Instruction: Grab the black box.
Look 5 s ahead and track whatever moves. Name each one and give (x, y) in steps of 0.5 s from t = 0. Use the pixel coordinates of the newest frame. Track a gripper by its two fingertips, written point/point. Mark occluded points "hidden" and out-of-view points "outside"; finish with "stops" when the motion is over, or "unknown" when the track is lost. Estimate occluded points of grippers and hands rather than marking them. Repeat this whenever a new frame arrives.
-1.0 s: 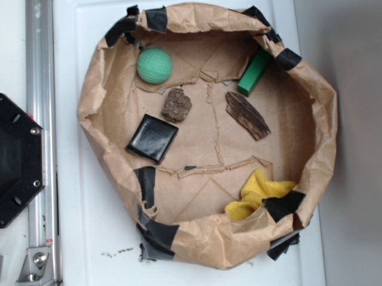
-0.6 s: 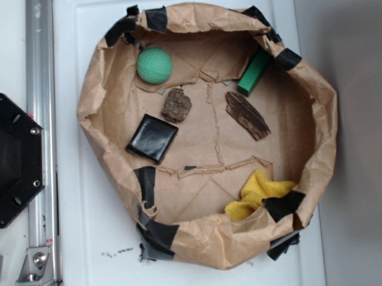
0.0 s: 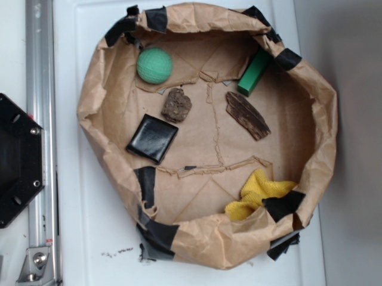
robot gripper: outside (127, 206)/(69, 132) (230, 186)/(176, 119) (209, 157)/(158, 95) (176, 133)/(125, 75) (182, 139)/(133, 84) (191, 150)/(141, 97) (192, 159)/(144, 108) (181, 163)/(135, 113) (169, 161)/(124, 116) (172, 157)/(128, 115)

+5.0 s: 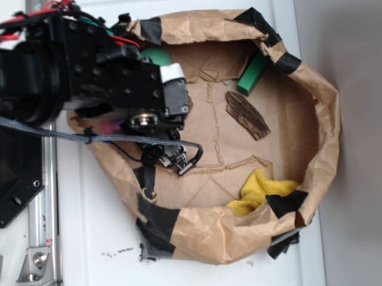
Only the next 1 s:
robot gripper: (172, 157)/(128, 115) (164, 150)/(143, 113) (167, 144)/(151, 97)

